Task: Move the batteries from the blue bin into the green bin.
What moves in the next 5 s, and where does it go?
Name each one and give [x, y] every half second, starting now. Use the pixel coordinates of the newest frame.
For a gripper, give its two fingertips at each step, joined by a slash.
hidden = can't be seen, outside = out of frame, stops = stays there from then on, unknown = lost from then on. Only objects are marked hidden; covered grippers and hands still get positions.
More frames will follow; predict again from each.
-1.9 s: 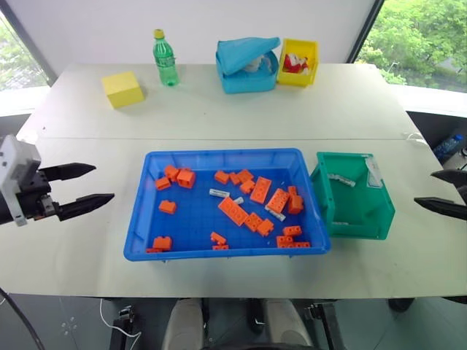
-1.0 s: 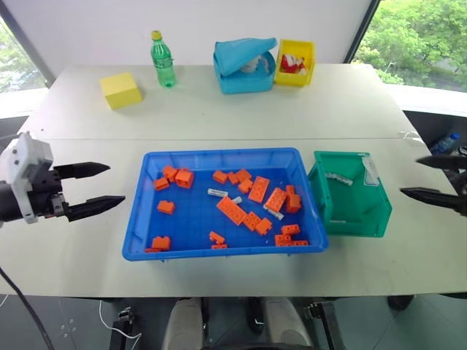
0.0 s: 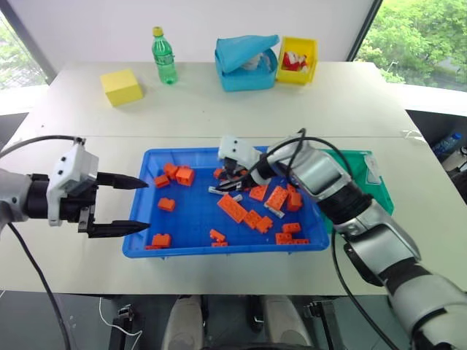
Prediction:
white battery: [218, 191] [218, 188] [269, 191] [319, 194] [350, 200] [350, 200] hidden hidden hidden hidden hidden
long orange brick: [233, 210] [229, 210] [228, 210] [227, 211] [227, 211] [227, 211] [227, 211] [219, 206] [190, 198] [183, 197] [183, 197]
left gripper: [149, 185]/[151, 225] [157, 178]/[160, 217] [168, 175]/[171, 213] [179, 172]/[182, 208] [187, 172]/[189, 208] [183, 174]/[187, 211] [179, 173]/[184, 211] [180, 167]/[185, 205] [184, 168]/[188, 206] stops
right gripper: [218, 178]/[215, 189] [219, 183]/[217, 192] [272, 177]/[264, 188] [324, 171]/[310, 184] [336, 160]/[319, 177] [263, 188]/[254, 203] [232, 205]/[225, 223] [225, 200]/[218, 211] [203, 186]/[198, 204] [218, 191]/[218, 210] [230, 200]/[232, 210]

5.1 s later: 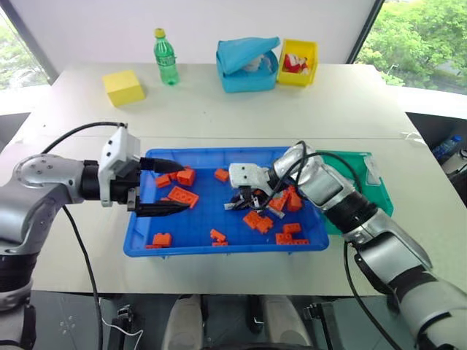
white battery: [233, 205] [331, 159] [334, 197] [334, 197] [336, 199] [334, 197] hidden [333, 197] [336, 199] hidden hidden
long orange brick: hidden [263, 188] [258, 187] [258, 187] [261, 187] [257, 191] [206, 187] [212, 203] stops
long orange brick: [279, 200] [282, 200] [277, 198] [277, 198] [279, 198] [271, 193] [191, 191] [183, 223] stops
square orange brick: [294, 203] [298, 203] [293, 202] [293, 202] [294, 198] hidden [275, 171] stops
small orange brick: [292, 190] [296, 190] [290, 189] [290, 189] hidden hidden [291, 181] hidden hidden hidden hidden
left gripper: [185, 168]/[190, 206] [197, 171]/[201, 208] [203, 169]/[205, 206] [205, 169]/[207, 206] [197, 173]/[202, 212] [193, 172]/[199, 211] [199, 171]/[204, 209] [204, 171]/[207, 209] [210, 170]/[211, 207] stops
right gripper: [231, 201]/[232, 209] [330, 157]/[325, 163] [336, 144]/[320, 164] [287, 174]/[294, 205] [267, 181]/[287, 207] [261, 187]/[271, 203] [205, 184]/[208, 197] [276, 187]/[268, 203] [275, 193]/[275, 206] [276, 204]/[279, 214] [273, 200]/[277, 211]

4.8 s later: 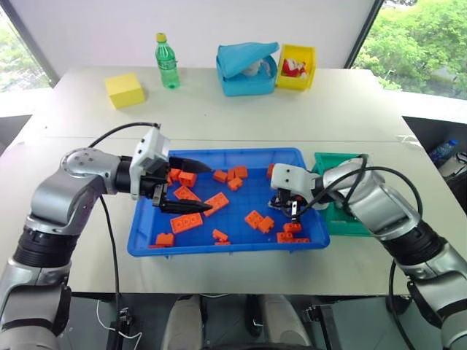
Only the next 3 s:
white battery: [278, 207] hidden hidden [282, 191] [283, 196] [286, 206] [335, 171]
left gripper: [212, 169]/[213, 207] [211, 169]/[212, 207] [211, 169]/[212, 206] [211, 169]/[213, 206] [210, 168]/[212, 205] [210, 168]/[211, 205] [201, 172]/[202, 208]
right gripper: [271, 202]/[278, 209] [276, 197]/[276, 212] [277, 190]/[277, 204] [275, 187]/[278, 198] [277, 192]/[281, 203] [281, 203]/[284, 211] [332, 167]/[329, 174]

